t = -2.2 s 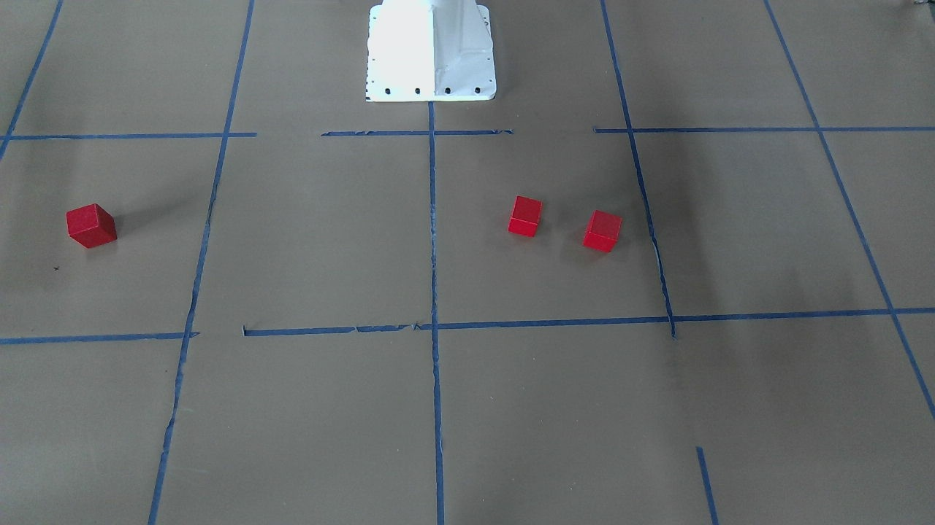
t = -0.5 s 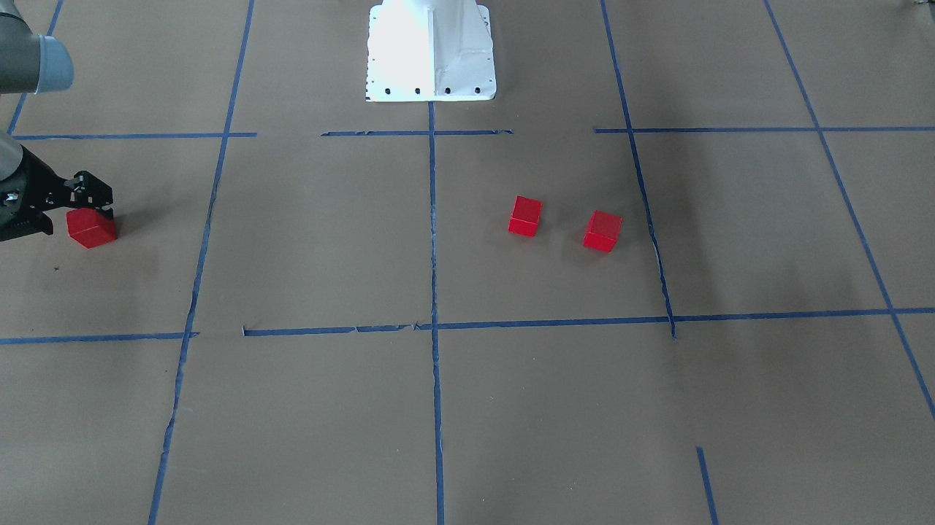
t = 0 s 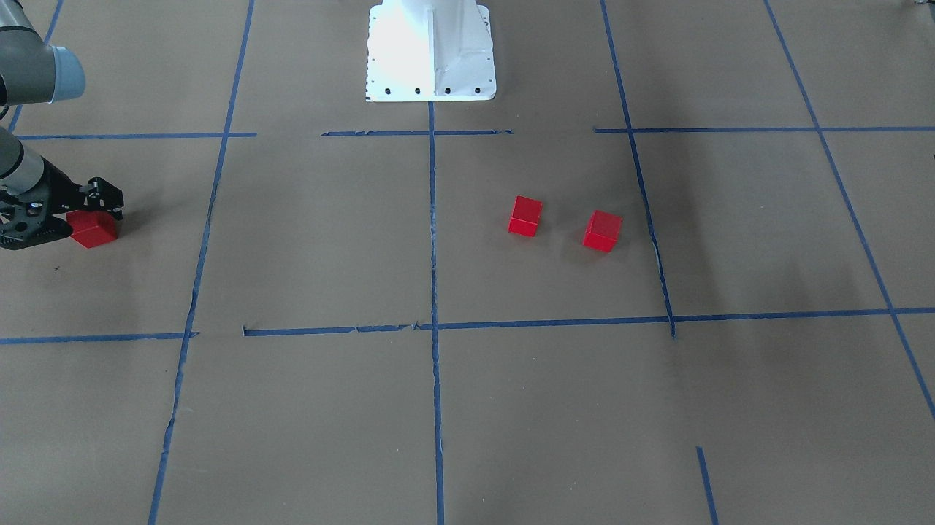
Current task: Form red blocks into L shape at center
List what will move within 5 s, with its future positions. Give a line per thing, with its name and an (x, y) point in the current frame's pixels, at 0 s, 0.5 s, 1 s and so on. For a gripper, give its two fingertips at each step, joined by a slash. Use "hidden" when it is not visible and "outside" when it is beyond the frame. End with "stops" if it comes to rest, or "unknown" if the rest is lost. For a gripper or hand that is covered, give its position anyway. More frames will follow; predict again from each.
red cube: (91, 226) (101, 226) (112, 226) (231, 221) (351, 215) (420, 213) (434, 213) stops
robot's right gripper: (124, 219)/(72, 232) (124, 221)/(80, 232) (142, 222)/(111, 230) (248, 215)/(215, 220) (381, 207)/(350, 209) (446, 211)/(417, 212) (455, 215)/(426, 215) (454, 213)/(426, 214) (456, 212)/(423, 213) (465, 214)/(412, 217) (375, 268)/(314, 272)

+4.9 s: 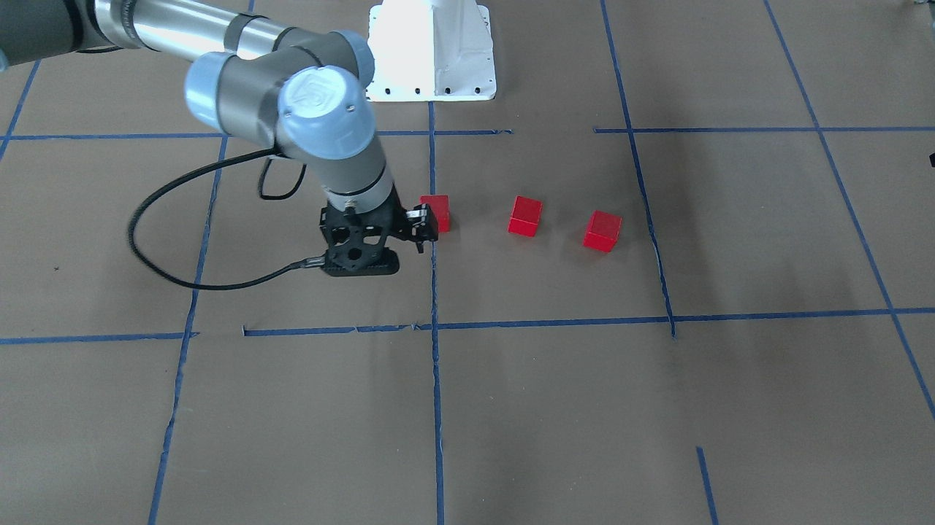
red cube: (526, 217) (526, 217) (526, 217) (526, 217) (526, 217) (526, 217) (526, 217) (526, 217) (526, 217) (510, 227) (493, 237)
robot's left gripper: outside outside outside outside/(915, 182) (782, 202)/(725, 183) (613, 201)/(559, 190) (559, 219)/(508, 210) (550, 227)/(502, 219) (551, 229)/(504, 222) (538, 232)/(511, 227) (509, 249)/(480, 247)
robot's right gripper: (413, 250)/(354, 253) (235, 301)/(170, 312) (29, 272)/outside outside outside stops

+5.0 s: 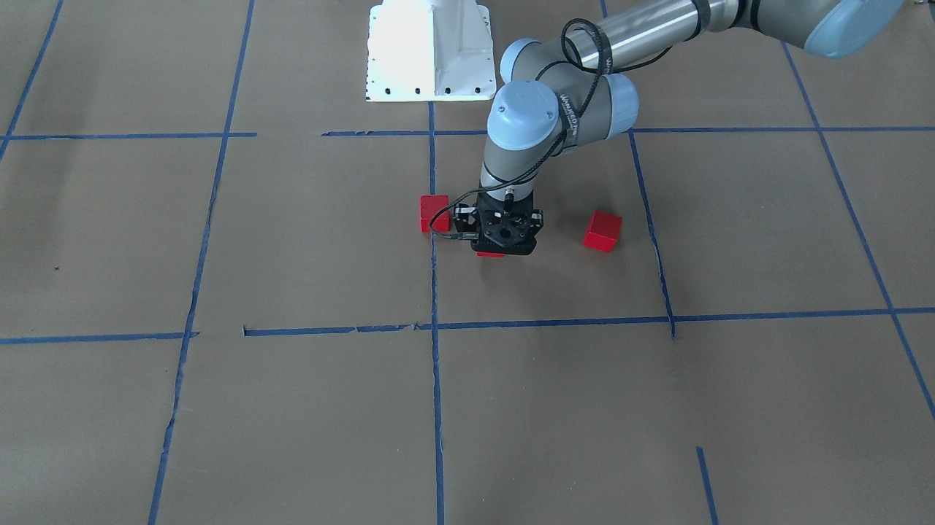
red cube: (492, 238) hidden hidden hidden hidden hidden hidden hidden hidden (435, 239) (435, 239)
robot's left gripper: (506, 251)/(477, 248) (467, 264)/(437, 264) (452, 257)/(422, 257) (451, 255)/(422, 255) (451, 254)/(423, 254) (449, 251)/(420, 251) (449, 251)/(421, 251) (449, 251)/(421, 251) (459, 247)/(410, 247) (471, 248)/(418, 248) (565, 247)/(511, 240)

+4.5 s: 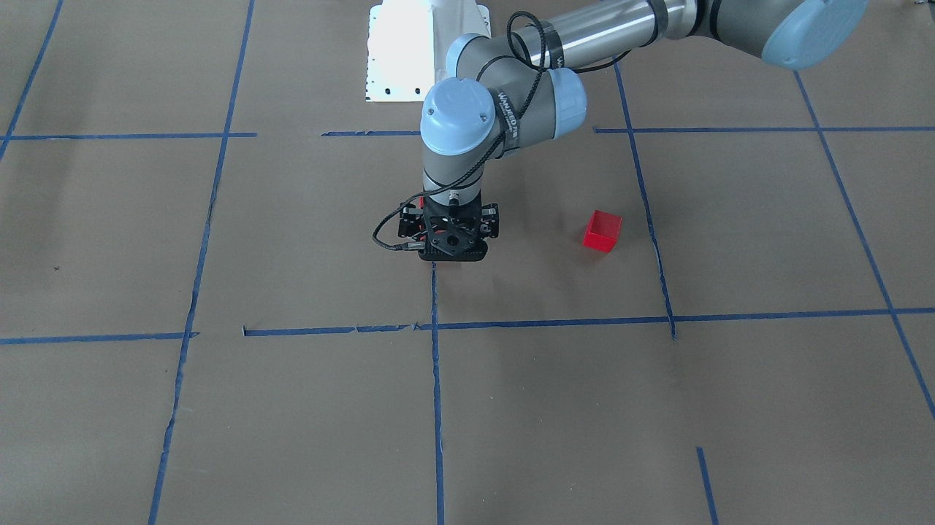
red cube: (602, 230) (602, 230) (602, 230) (602, 230) (599, 230) (595, 229) (588, 227) (572, 219) (556, 212) (515, 231) (487, 243)
robot's left gripper: (474, 248)/(421, 247) (570, 247)/(516, 239) (627, 240)/(576, 228) (629, 241)/(579, 230) (620, 240)/(572, 230) (614, 241)/(571, 233) (603, 242)/(575, 237) (602, 229)/(571, 233) (565, 210)/(547, 232) (514, 226)/(513, 253) (491, 237)/(491, 263)

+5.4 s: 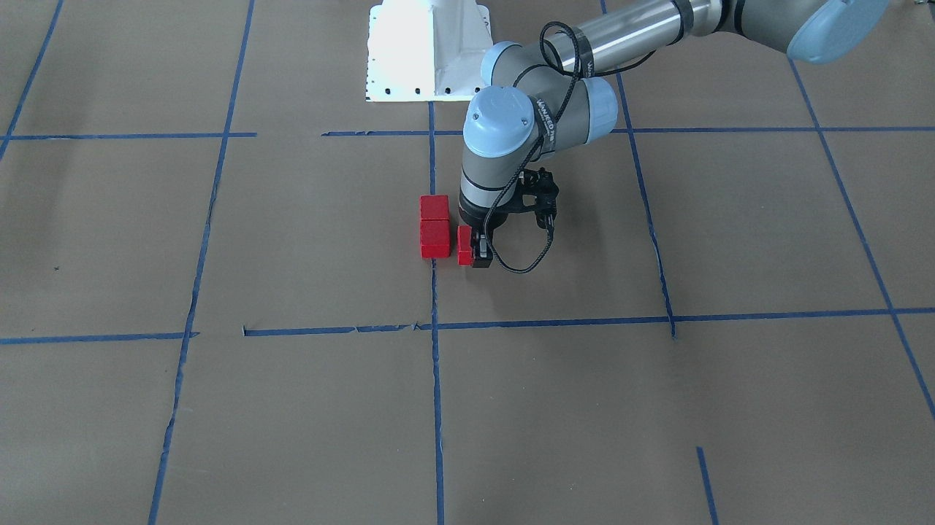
robot's left gripper: (476, 240)/(477, 267) (472, 236)/(474, 262) (469, 232)/(471, 257) (468, 231)/(470, 256) (468, 230)/(471, 255) (467, 231)/(470, 257) (469, 235)/(472, 260) (467, 232)/(469, 257) (466, 231)/(469, 256) (467, 227)/(470, 260) (468, 212)/(470, 255)

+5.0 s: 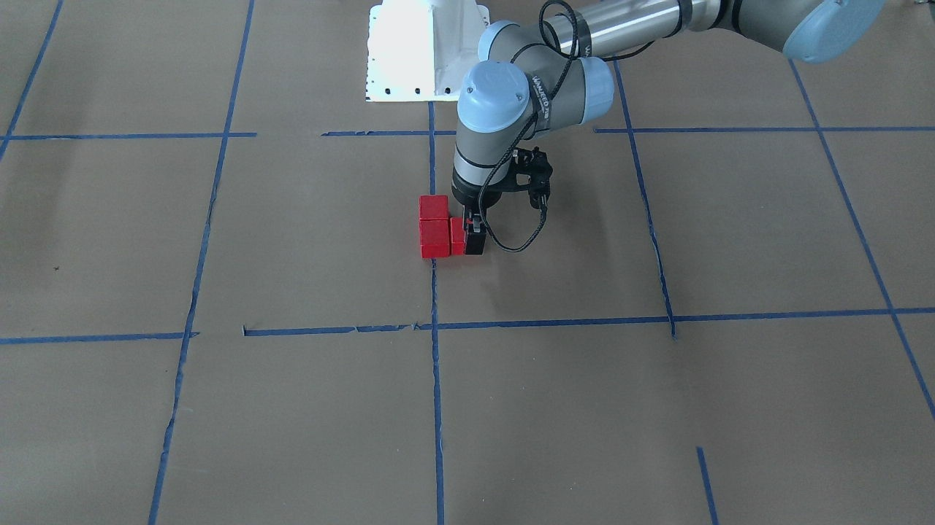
robot's left gripper: (469, 210)/(470, 254) (518, 187)/(506, 232) (632, 200)/(596, 231) (828, 218)/(771, 223) outside outside stops

